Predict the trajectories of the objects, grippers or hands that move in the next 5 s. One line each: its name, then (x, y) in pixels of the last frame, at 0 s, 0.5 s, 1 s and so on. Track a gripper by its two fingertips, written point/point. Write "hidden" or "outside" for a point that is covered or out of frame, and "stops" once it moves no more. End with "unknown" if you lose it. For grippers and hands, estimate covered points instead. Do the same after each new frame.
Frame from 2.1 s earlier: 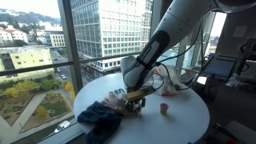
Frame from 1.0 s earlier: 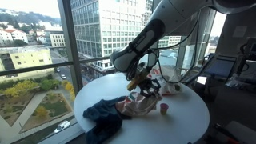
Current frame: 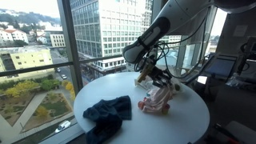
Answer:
pink cloth: (157, 100) (159, 102) (163, 107) stops
gripper: (173, 85)/(171, 86) (176, 87)/(172, 90) (175, 90)/(164, 97) (168, 95)/(154, 100) (170, 101)/(156, 104) (171, 104)/(157, 105) (173, 106)/(159, 107) (173, 109)/(159, 110) (171, 109)/(159, 110) (169, 110)/(161, 111) (166, 110)/(158, 112)

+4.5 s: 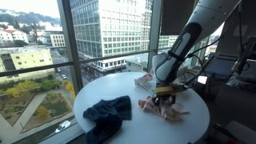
pink cloth: (164, 108) (163, 108) (163, 108) (163, 108) (162, 107) (159, 90) (159, 66) (161, 66) (163, 70) (163, 81) (161, 103)
gripper: (169, 110)/(161, 111) (166, 111)/(158, 112) (171, 108)/(163, 110) (168, 109)/(160, 111) (169, 106)/(161, 108) (168, 81)/(159, 83) (172, 53)/(162, 54) (176, 38)/(166, 39) (179, 46)/(168, 47) (175, 70)/(165, 72) (171, 95)/(162, 96)

